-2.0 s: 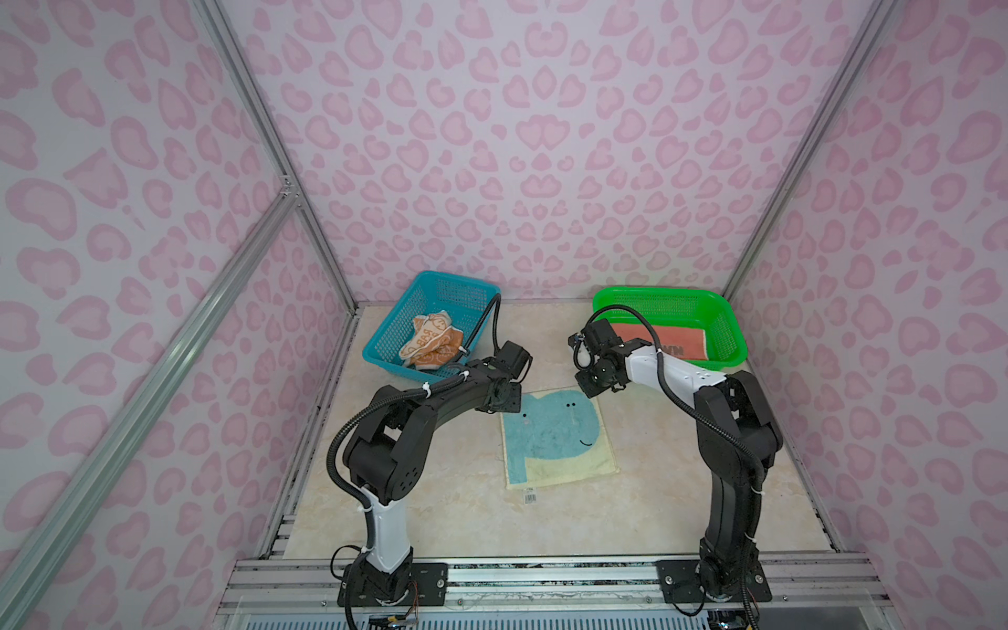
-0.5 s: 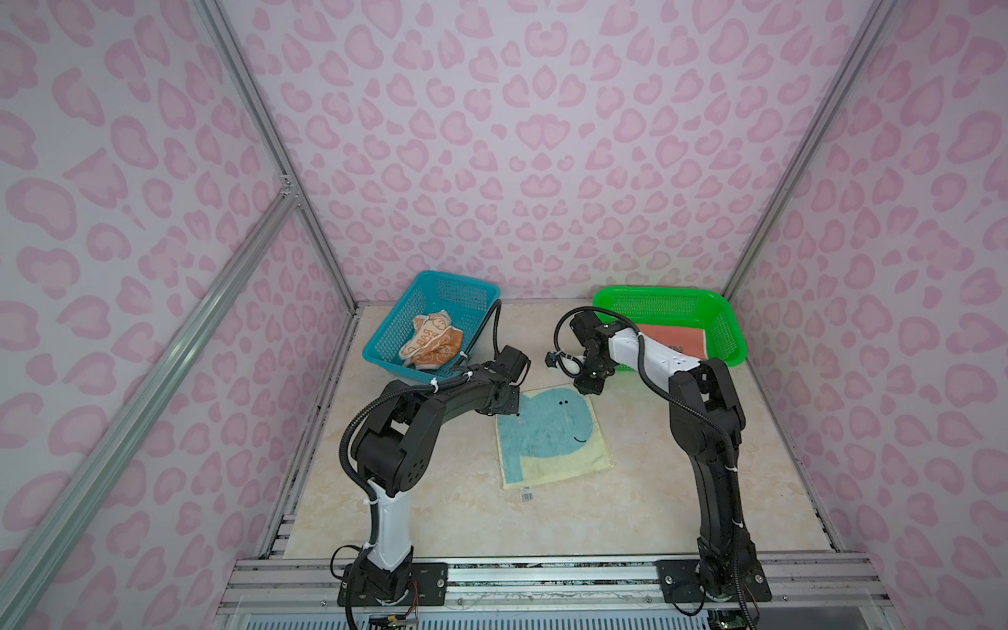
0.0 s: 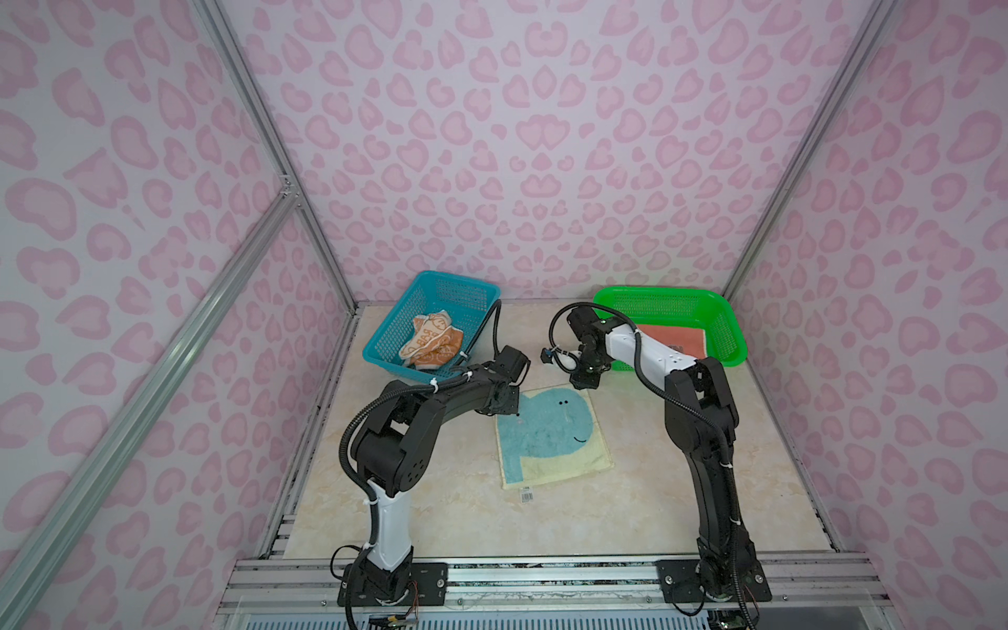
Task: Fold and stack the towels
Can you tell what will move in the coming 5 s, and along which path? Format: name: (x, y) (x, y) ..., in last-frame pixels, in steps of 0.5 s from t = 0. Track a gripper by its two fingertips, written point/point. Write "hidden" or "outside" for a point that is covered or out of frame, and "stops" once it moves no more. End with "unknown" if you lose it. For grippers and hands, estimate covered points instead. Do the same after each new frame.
robot's left gripper: (494, 404)/(504, 405) (495, 404)/(504, 405) (502, 405)/(503, 405) (496, 391)/(497, 392) (496, 389)/(497, 389) (501, 403)/(503, 404) (508, 430)/(509, 430) (504, 446)/(510, 449) (496, 453)/(514, 462) (478, 440)/(508, 448) (494, 449)/(520, 459)
robot's right gripper: (577, 388)/(580, 376) (578, 393)/(580, 382) (579, 393)/(579, 392) (577, 372)/(577, 371) (579, 371)/(579, 370) (590, 390)/(591, 389) (597, 415)/(598, 414) (597, 451)/(599, 444) (602, 460)/(605, 448) (595, 427)/(605, 419) (599, 432)/(613, 428)

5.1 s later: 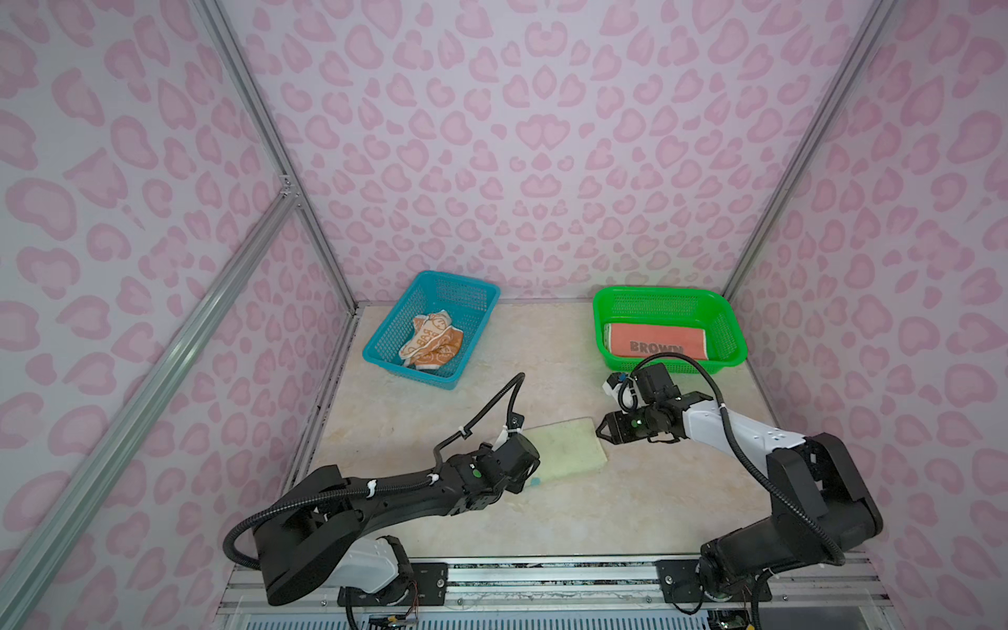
pale yellow and blue towel: (558, 452) (556, 451) (554, 438) (561, 381) (593, 334) (634, 337) (657, 339) stops
robot's left gripper: (495, 452)/(521, 462) (495, 459)/(518, 467) (490, 455)/(524, 466) (484, 446)/(521, 458) (479, 438)/(517, 449) (481, 436)/(519, 447) (488, 432)/(526, 444) (488, 428)/(526, 440) (470, 416)/(509, 418) (429, 378)/(470, 368) (399, 360)/(436, 346)
robot's right gripper: (598, 434)/(611, 431) (579, 442)/(589, 439) (574, 430)/(575, 429) (573, 352)/(574, 352) (607, 313)/(608, 313) (663, 325)/(664, 325) (681, 335)/(697, 335) (683, 327)/(721, 328) (667, 337)/(710, 336) (600, 361)/(638, 351) (567, 386)/(603, 370)

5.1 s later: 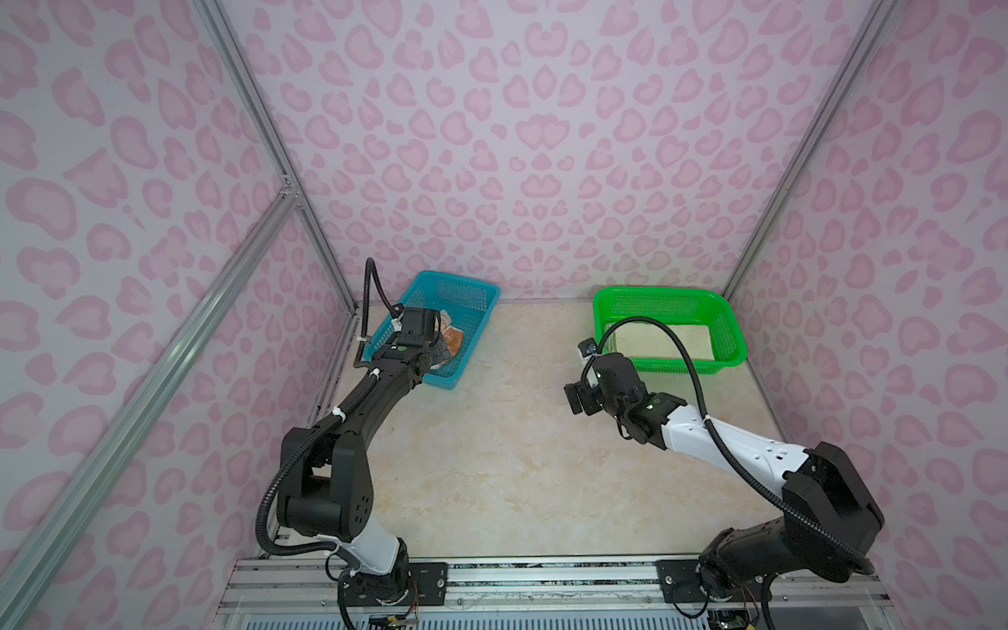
orange patterned towel: (432, 342) (432, 342) (433, 344) (433, 345) (432, 347) (433, 345) (444, 333) (473, 330) (513, 365) (553, 400) (544, 401)
robot's left gripper: (397, 360)/(434, 345) (398, 354)/(432, 341) (410, 347)/(441, 338) (429, 347)/(429, 347) (426, 353)/(428, 353) (422, 336)/(424, 335) (426, 323)/(428, 322) (457, 311)/(460, 310) (525, 360)/(527, 360) (515, 379)/(517, 379) (489, 391)/(517, 389)
robot's right gripper: (567, 387)/(603, 370) (560, 396)/(594, 376) (557, 404)/(589, 383) (551, 403)/(582, 382) (549, 403)/(579, 383) (551, 407)/(580, 387) (553, 404)/(585, 385) (580, 394)/(617, 385) (599, 383)/(640, 377) (607, 394)/(644, 386) (589, 407)/(617, 390)

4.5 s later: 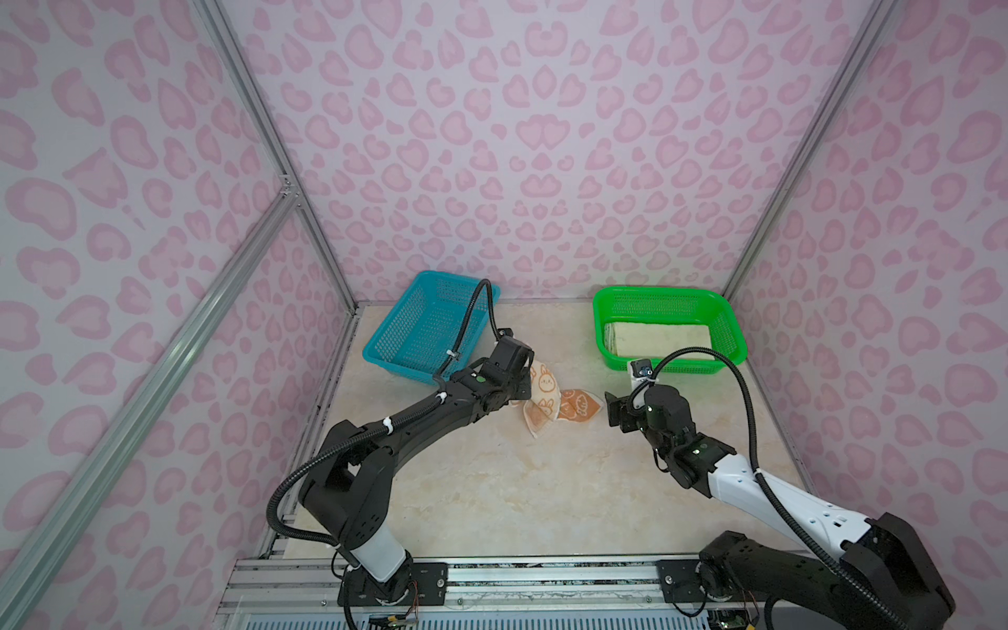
orange patterned towel: (553, 400) (544, 401) (539, 401) (540, 400) (543, 400) (543, 400) (542, 394) (528, 392) (524, 394) (532, 396) (544, 398)
robot's left gripper: (516, 379)/(518, 379) (489, 391)/(517, 389) (478, 387)/(517, 386) (494, 399)/(529, 406) (518, 396)/(550, 408) (509, 397)/(543, 409) (507, 393)/(544, 407) (512, 405)/(548, 416) (493, 409)/(528, 414) (504, 397)/(538, 403) (534, 387)/(567, 397)
robot's right gripper: (607, 394)/(644, 386) (589, 407)/(618, 390) (555, 408)/(579, 393) (578, 396)/(601, 388) (598, 401)/(618, 397) (594, 399)/(601, 398) (581, 380)/(582, 380) (546, 403)/(547, 402) (525, 413)/(536, 405) (541, 405)/(555, 396) (566, 400)/(583, 395)

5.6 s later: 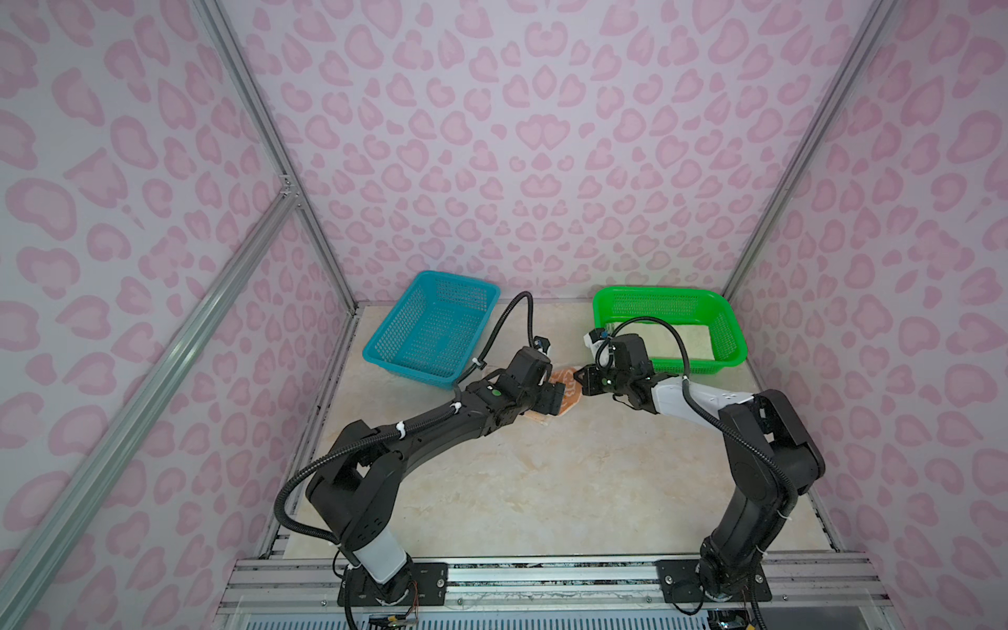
orange patterned towel: (550, 392) (564, 343) (549, 389) (553, 410) (559, 419) (560, 421) (561, 424) (562, 408) (564, 383) (565, 358) (559, 370)
robot's left gripper: (528, 381)/(561, 391) (500, 366)/(536, 373) (464, 352)/(502, 357) (501, 353)/(532, 364) (548, 372)/(573, 390) (563, 388)/(582, 408) (564, 399)/(574, 410) (567, 406)/(567, 407) (557, 381)/(558, 382) (536, 316)/(538, 317) (518, 289)/(520, 289)
robot's right gripper: (574, 375)/(575, 375) (571, 294)/(572, 293) (547, 417)/(548, 416) (578, 461)/(579, 460) (591, 463)/(594, 462) (589, 460)/(592, 459) (590, 459)/(592, 458) (592, 456)/(595, 455) (609, 416)/(611, 416) (623, 345)/(624, 345) (632, 293)/(633, 292)

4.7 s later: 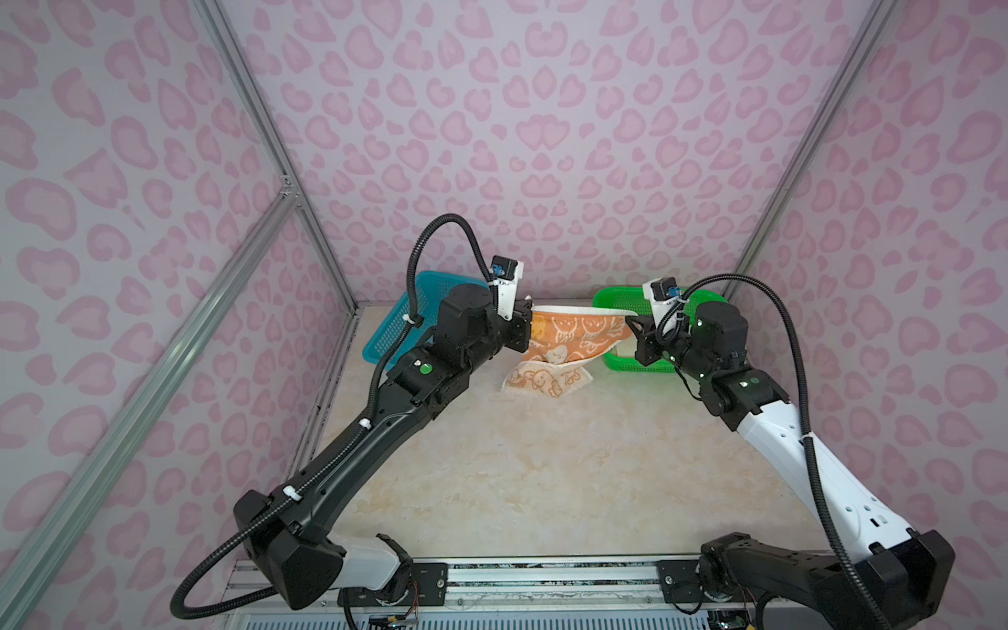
orange patterned towel: (564, 346) (556, 385) (554, 413) (559, 417) (561, 415) (565, 410) (567, 407) (568, 406) (568, 406) (571, 403) (575, 386)
robot's left gripper: (528, 301)/(530, 302) (522, 317)/(523, 317) (532, 402)/(533, 402) (521, 411)/(547, 424) (558, 404)/(582, 426) (571, 420)/(585, 433) (572, 429)/(582, 438) (573, 413)/(585, 423) (572, 416)/(585, 426) (580, 432)/(583, 434) (570, 374)/(571, 374)
robot's right gripper: (628, 318)/(629, 317) (622, 314)/(623, 314) (601, 387)/(602, 386) (601, 383)/(602, 382) (599, 380)/(600, 379) (610, 364)/(611, 364) (608, 361)/(609, 360) (609, 361)/(610, 361) (608, 362)/(609, 361) (608, 358)/(609, 357) (621, 339)/(622, 339)

